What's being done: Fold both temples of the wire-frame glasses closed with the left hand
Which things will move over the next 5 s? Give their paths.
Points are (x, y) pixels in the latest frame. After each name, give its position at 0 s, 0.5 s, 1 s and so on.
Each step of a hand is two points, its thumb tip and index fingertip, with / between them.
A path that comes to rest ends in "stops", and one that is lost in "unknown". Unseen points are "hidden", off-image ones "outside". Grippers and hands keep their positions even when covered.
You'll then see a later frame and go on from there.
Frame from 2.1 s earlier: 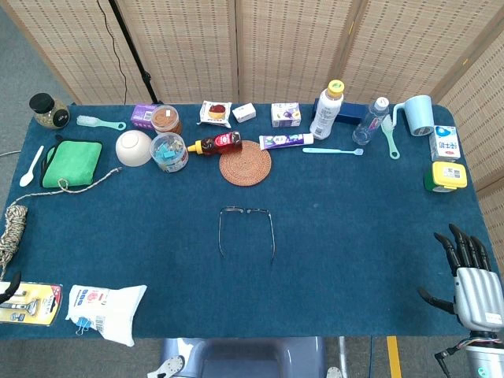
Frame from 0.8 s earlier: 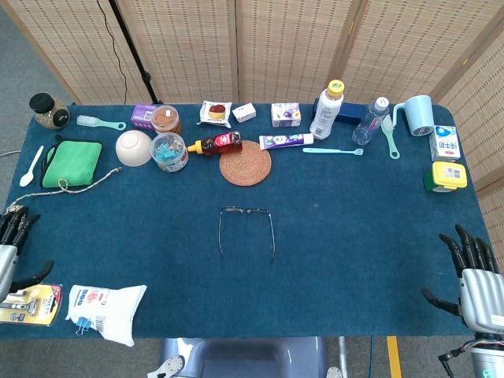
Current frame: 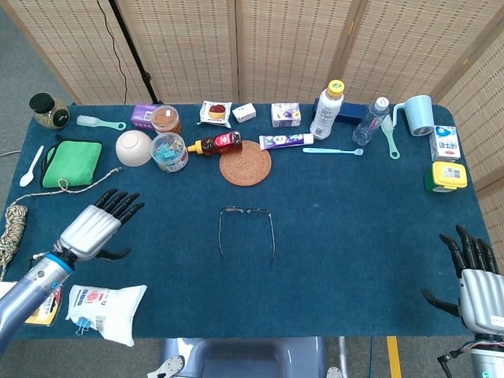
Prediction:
left robot hand: (130, 250)/(143, 204) (158, 237)/(177, 197) (185, 231)/(207, 195) (207, 230)/(231, 198) (220, 231)/(247, 200) (219, 230)/(246, 198) (220, 229)/(246, 198) (223, 229)/(250, 201) (224, 229)/(248, 205) (221, 226)/(244, 208) (218, 223)/(239, 209)
right robot hand: (423, 291)/(440, 235) (427, 289)/(446, 233) (436, 289)/(458, 235) (446, 290)/(470, 235) (453, 290)/(479, 235) stops

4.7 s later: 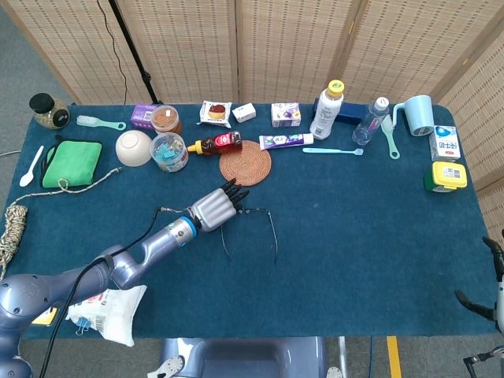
wire-frame glasses: (248, 224) (243, 224) (237, 226) (234, 228) (233, 229) (233, 229) (233, 229) (233, 229) (231, 225) stops
left robot hand: (220, 224)/(242, 209) (217, 222)/(238, 209) (216, 220)/(233, 211) (215, 223)/(239, 208) (210, 227)/(239, 205) (196, 232)/(220, 207) (183, 236)/(200, 215) (187, 238)/(204, 218) (204, 233)/(221, 210) (209, 230)/(229, 203) (216, 239)/(238, 207)
right robot hand: (455, 291)/(483, 237) (454, 292)/(482, 237) (454, 291)/(482, 237) (453, 291)/(480, 238) (451, 291)/(478, 239) (449, 292)/(475, 239) (450, 295)/(476, 241) (454, 297)/(481, 243) (460, 299)/(489, 246) stops

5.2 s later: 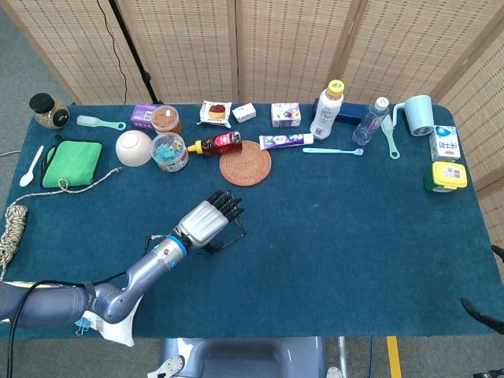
wire-frame glasses: (232, 221) (232, 221) (232, 221) (231, 220) (229, 219) (226, 218) (221, 223) (217, 228) (215, 235) (213, 237) (212, 238)
left robot hand: (222, 245)/(243, 209) (233, 244)/(252, 211) (234, 244)/(251, 210) (233, 245)/(248, 211) (232, 244)/(245, 211) (232, 242)/(242, 212) (231, 240)/(238, 216) (228, 240)/(237, 218) (226, 243)/(237, 220) (223, 241)/(236, 220) (225, 230)/(237, 208)
right robot hand: (461, 299)/(491, 246) (469, 302)/(502, 250) stops

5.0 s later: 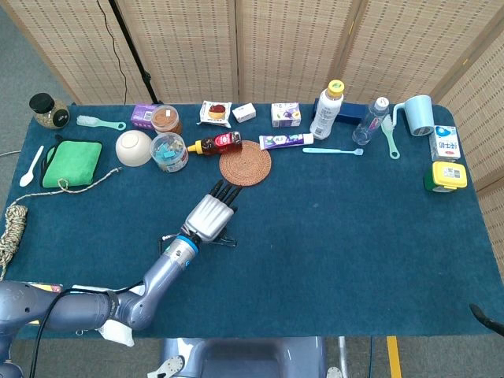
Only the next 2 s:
left robot hand: (225, 230)/(237, 208) (226, 236)/(237, 214) (214, 246)/(226, 224) (210, 243)/(221, 220) (173, 242)/(187, 202)

